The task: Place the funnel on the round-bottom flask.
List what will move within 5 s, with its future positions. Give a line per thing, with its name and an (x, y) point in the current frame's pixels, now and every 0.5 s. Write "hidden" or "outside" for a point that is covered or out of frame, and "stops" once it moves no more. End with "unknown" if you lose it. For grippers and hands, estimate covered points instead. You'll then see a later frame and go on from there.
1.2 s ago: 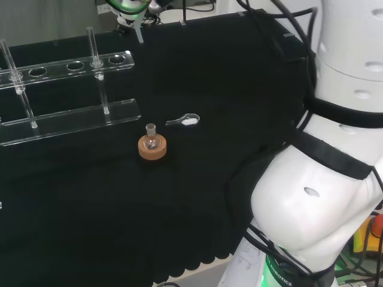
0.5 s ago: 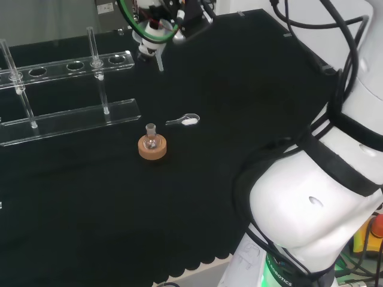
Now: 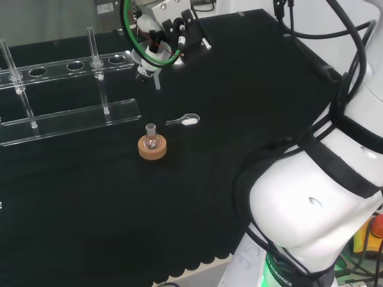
translucent plastic funnel: (152, 64) (151, 81) (147, 90) (148, 96) (148, 98) (148, 101) (148, 104) (149, 104) (148, 104) (149, 105) (150, 110)
robot's hand: (150, 60) (148, 76) (144, 85) (145, 92) (144, 95) (144, 97) (145, 100) (145, 99) (145, 100) (145, 101) (146, 106)

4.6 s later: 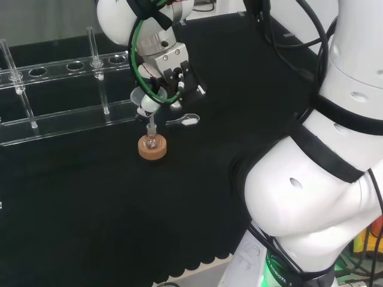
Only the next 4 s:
translucent plastic funnel: (150, 105) (150, 111) (148, 114) (148, 115) (149, 116) stops
robot's hand: (146, 101) (146, 106) (143, 110) (144, 110) (146, 112) (145, 111) (143, 110) (132, 102) (131, 78)

